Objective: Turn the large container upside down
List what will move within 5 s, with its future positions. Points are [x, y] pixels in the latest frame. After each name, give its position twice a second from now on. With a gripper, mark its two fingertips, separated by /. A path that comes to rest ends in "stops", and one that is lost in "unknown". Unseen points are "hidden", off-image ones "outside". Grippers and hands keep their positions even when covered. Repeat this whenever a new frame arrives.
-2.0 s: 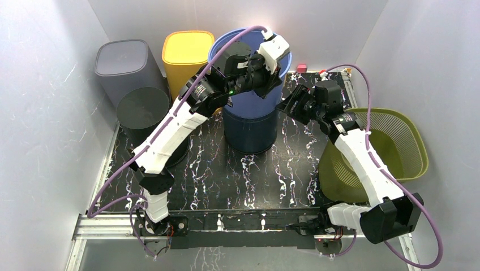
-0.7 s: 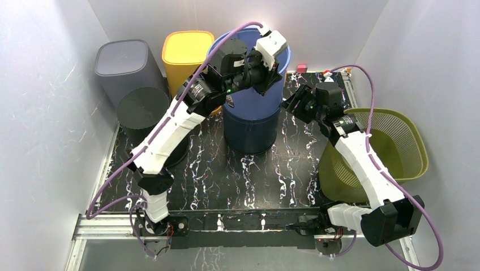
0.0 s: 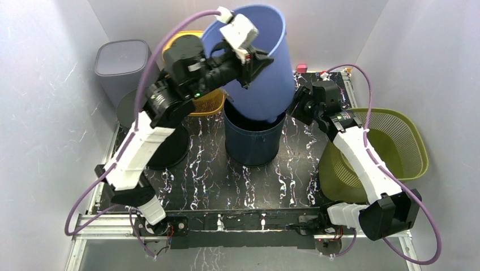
light blue bucket: [252, 64] [267, 57] [242, 59] [216, 65] [225, 111] [221, 134] [235, 138] [240, 151] [241, 158] [240, 160] [236, 162]
dark navy round bin: [253, 126] [253, 126] [257, 123] [289, 104] [313, 101] [317, 101] stops
robot's left gripper: [273, 56]/[274, 56] [250, 32]/[251, 34] [222, 39]/[223, 40] [207, 52]/[208, 53] [239, 88]/[240, 89] [233, 99]/[233, 99] [244, 106]/[245, 106] [230, 117]/[235, 115] [218, 108]/[234, 106] [209, 119]/[225, 121] [210, 132]/[214, 133]
robot's right gripper: [282, 109]/[291, 113] [283, 104]/[293, 109] [287, 109]/[287, 109] [327, 96]/[327, 96] [332, 64]/[353, 75] [293, 64]/[313, 69] [289, 98]/[309, 102] [289, 113]/[310, 116] [259, 136]/[279, 135] [266, 164]/[287, 164] [267, 190]/[286, 191]

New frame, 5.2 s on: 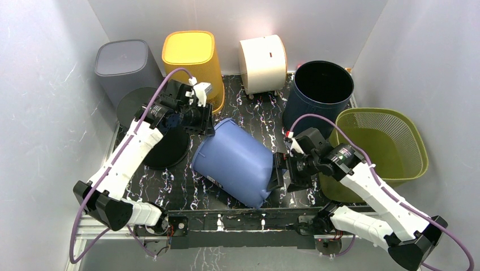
light blue bucket: [235, 162] [240, 159] [238, 158] [236, 158] [236, 157] [237, 162] [233, 176] [233, 177] [224, 165] [211, 145] [209, 138]
robot's left gripper: [210, 132]/[214, 133] [215, 130]/[215, 130] [215, 129]/[216, 130] [217, 123]/[217, 123] [220, 117]/[221, 117] [222, 124]/[231, 125] [225, 121]/[239, 122] [217, 86]/[234, 90] [199, 118]/[213, 128] [204, 148]/[216, 155] [219, 120]/[230, 128]
robot's right gripper: [267, 190]/[286, 191] [263, 195]/[278, 197] [258, 187]/[273, 189] [255, 185]/[267, 186] [249, 170]/[259, 173] [234, 138]/[243, 138] [229, 122]/[244, 122] [261, 171]/[275, 164] [242, 162]/[256, 164] [235, 89]/[257, 92] [316, 93]/[346, 99]

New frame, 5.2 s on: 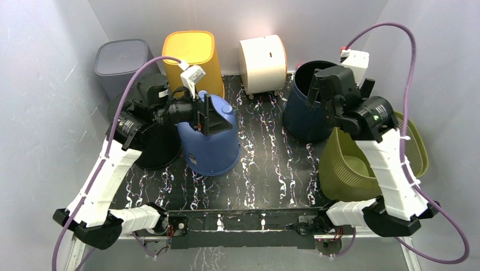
light blue bucket: [209, 135] [203, 134] [196, 134] [191, 133] stops
olive green slatted basket: [371, 155] [339, 157] [297, 161] [263, 164] [266, 169] [268, 169] [270, 168] [276, 162] [274, 150] [265, 154] [262, 153]
black round bin: [145, 130] [140, 130] [133, 131] [127, 131] stops
robot's left gripper: [222, 117]/[233, 125] [241, 120]/[255, 129] [235, 114]/[252, 123] [218, 103]/[237, 110] [227, 118]/[245, 124] [214, 147]/[232, 148] [216, 159]/[234, 159] [230, 153]/[247, 153] [248, 129]/[264, 129] [275, 129]/[286, 130] [274, 117]/[286, 124]
robot's right gripper: [317, 95]/[347, 101] [328, 122]/[347, 125] [314, 117]/[314, 117] [279, 110]/[279, 110] [296, 134]/[312, 140] [306, 138]/[324, 143] [312, 147]/[322, 150] [316, 148]/[318, 148] [325, 153]/[329, 155] [301, 170]/[306, 173] [309, 132]/[324, 141]

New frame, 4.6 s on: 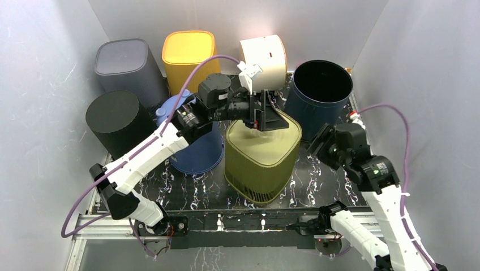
dark navy round bin: [317, 100] [317, 100] [317, 101] [310, 105] [298, 103] [296, 110] [295, 112] [295, 112] [296, 112] [297, 111] [291, 110]
robot's left gripper: [276, 121]/[288, 125] [256, 125]/[270, 134] [245, 121]/[261, 129] [243, 120]/[260, 127] [244, 113]/[263, 120] [234, 82]/[253, 80] [246, 96]/[261, 94] [262, 100]/[269, 98] [268, 93]/[268, 93] [272, 85]/[272, 85] [280, 76]/[280, 76]
robot's right gripper: [305, 147]/[317, 155] [299, 93]/[323, 98] [296, 91]/[297, 91] [309, 73]/[309, 73] [319, 83]/[319, 83] [322, 101]/[329, 107] [323, 100]/[331, 108] [322, 100]/[331, 108] [321, 100]/[330, 107] [319, 99]/[327, 107] [316, 104]/[325, 115]

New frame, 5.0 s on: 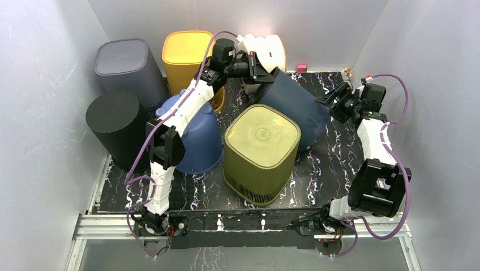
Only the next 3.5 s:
dark navy round bin: [291, 110] [283, 114] [291, 116] [305, 112] stops
olive green slatted basket: [261, 154] [248, 165] [245, 168] [248, 167] stops
robot's left gripper: [275, 79]/[275, 79] [300, 88]/[301, 88] [313, 99]/[313, 99] [327, 118]/[327, 118] [320, 111]/[331, 119] [244, 63]/[271, 67] [181, 89]/[210, 87] unknown
robot's right gripper: [317, 100]/[326, 110] [308, 124]/[316, 136] [322, 101]/[335, 116] [340, 68]/[356, 84] [348, 69]/[367, 86] [343, 65]/[360, 81] [331, 69]/[348, 84] unknown

